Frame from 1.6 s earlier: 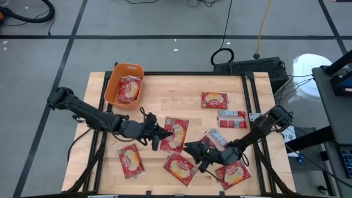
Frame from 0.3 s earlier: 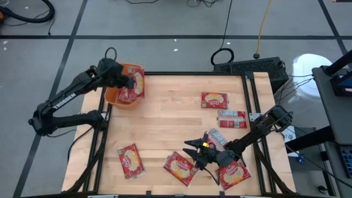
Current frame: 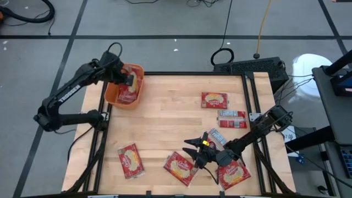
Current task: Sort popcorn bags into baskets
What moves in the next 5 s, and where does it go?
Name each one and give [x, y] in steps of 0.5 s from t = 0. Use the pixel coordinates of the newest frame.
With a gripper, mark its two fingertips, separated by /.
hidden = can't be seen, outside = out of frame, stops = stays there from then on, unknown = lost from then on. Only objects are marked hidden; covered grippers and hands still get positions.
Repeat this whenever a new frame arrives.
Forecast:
red popcorn bag: [129, 81] [130, 83] [131, 85] [131, 86] [131, 86] [130, 87] stops
robot's left gripper: [128, 80]/[129, 80] [128, 79]/[129, 79] [130, 81]/[131, 81] [131, 81]/[132, 81] [131, 81]/[132, 81] [132, 83]/[133, 83] [124, 80]/[129, 82] [126, 82]/[131, 85] [145, 90]/[148, 92] [155, 112]/[158, 116] [167, 129]/[169, 132]
robot's right gripper: [183, 148]/[185, 141] [183, 148]/[185, 141] [182, 151]/[184, 144] [183, 152]/[184, 145] [183, 152]/[184, 145] [183, 152]/[184, 145] [183, 152]/[184, 145] [183, 152]/[184, 145] [181, 148]/[183, 140] [182, 147]/[184, 139] [197, 152]/[197, 143]

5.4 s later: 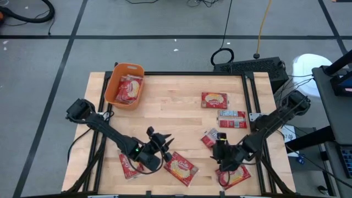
red popcorn bag: [216, 144] [216, 144] [216, 143] [215, 142] [215, 142] [213, 141] [206, 141] [198, 139] [194, 135] [191, 134] [188, 134]
robot's left gripper: [172, 135]/[174, 138] [172, 136]/[175, 139] [172, 136]/[175, 139] [172, 136]/[175, 139] [172, 136]/[175, 139] [173, 135]/[175, 139] [181, 140]/[182, 146] [186, 142]/[189, 153] [187, 131]/[190, 139] [190, 129]/[191, 131] [190, 132]/[191, 134]
robot's right gripper: [210, 156]/[210, 148] [224, 160]/[223, 153] [229, 160]/[227, 154] [226, 157]/[225, 151] [224, 154]/[223, 149] [221, 152]/[221, 152] [213, 152]/[213, 152] [202, 144]/[202, 144] [197, 137]/[197, 137] [195, 133]/[195, 133] [197, 132]/[197, 129]

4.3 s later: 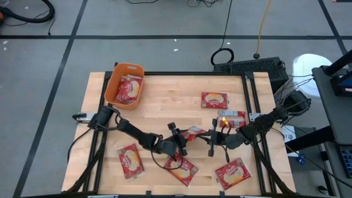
red popcorn bag: [193, 134] [189, 134] [186, 134] [183, 135] [184, 139] [184, 142] [184, 143] [183, 141] [183, 139] [181, 136] [180, 133]
robot's left gripper: [189, 130]/[191, 135] [191, 132]/[191, 133] [186, 132]/[187, 133] [181, 134]/[182, 135] [183, 138]/[183, 139] [181, 143]/[182, 145] [181, 144]/[182, 150] [180, 134]/[183, 143] [181, 135]/[182, 140] [182, 136]/[182, 138] [178, 132]/[178, 134]
robot's right gripper: [196, 135]/[196, 135] [195, 133]/[195, 132] [201, 130]/[202, 124] [203, 136]/[203, 127] [192, 145]/[191, 135] [185, 145]/[184, 141] [185, 144]/[184, 143] [183, 140]/[183, 139] [183, 140]/[183, 139] [184, 138]/[184, 135] [184, 138]/[185, 129]

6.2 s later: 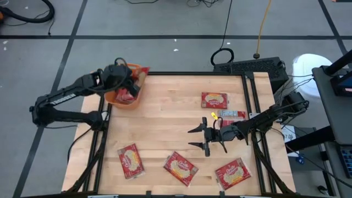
red popcorn bag: [135, 81] [131, 79] [129, 83] [128, 87] [127, 90] stops
robot's left gripper: [136, 77]/[138, 78] [131, 75]/[132, 76] [128, 80]/[129, 81] [128, 85]/[130, 85] [125, 85]/[128, 87] [120, 83]/[127, 86] [138, 81]/[142, 83] [155, 106]/[157, 111] [158, 127]/[160, 133] [167, 136]/[169, 142] [170, 140]/[171, 146]
robot's right gripper: [188, 142]/[188, 132] [189, 143]/[188, 133] [189, 143]/[188, 133] [189, 143]/[188, 133] [189, 143]/[188, 133] [189, 143]/[188, 133] [189, 142]/[188, 132] [189, 140]/[190, 130] [193, 140]/[193, 130] [208, 135]/[209, 126] [224, 127]/[227, 118]

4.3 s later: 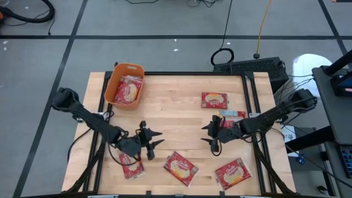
red popcorn bag: [232, 119] [232, 119] [232, 119] [232, 119] [229, 122] [224, 125] [224, 125] [219, 128] [213, 130] stops
robot's left gripper: [163, 134]/[165, 140] [170, 139]/[172, 146] [170, 140]/[171, 146] [170, 140]/[171, 146] [170, 140]/[171, 146] [170, 139]/[172, 145] [170, 139]/[172, 145] [170, 139]/[172, 145] [171, 135]/[173, 141] [174, 139]/[176, 145] [175, 139]/[177, 145]
robot's right gripper: [201, 138]/[201, 129] [220, 130]/[222, 121] [222, 128]/[223, 120] [222, 127]/[222, 121] [217, 128]/[217, 127] [209, 131]/[209, 131] [213, 131]/[214, 125] [213, 129]/[213, 129] [204, 135]/[204, 135] [209, 140]/[209, 138] [214, 140]/[215, 134]

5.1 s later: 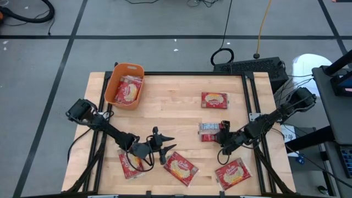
red popcorn bag: [213, 132] [209, 133] [205, 135] [203, 136] [202, 136] [201, 136] [200, 136] [198, 134] stops
robot's left gripper: [175, 139]/[177, 145] [175, 138]/[177, 144] [175, 139]/[177, 144] [175, 139]/[177, 145] [176, 138]/[177, 144] [176, 136]/[178, 142] [176, 136]/[178, 142] [176, 136]/[178, 142] [176, 134]/[178, 139] [176, 129]/[178, 135] [184, 124]/[186, 129]
robot's right gripper: [215, 141]/[215, 135] [209, 141]/[209, 141] [203, 143]/[203, 143] [212, 149]/[212, 144] [214, 148]/[214, 143] [213, 150]/[213, 145] [211, 150]/[211, 143] [210, 143]/[210, 143] [207, 148]/[207, 148] [211, 150]/[210, 146] [212, 144]/[210, 139]

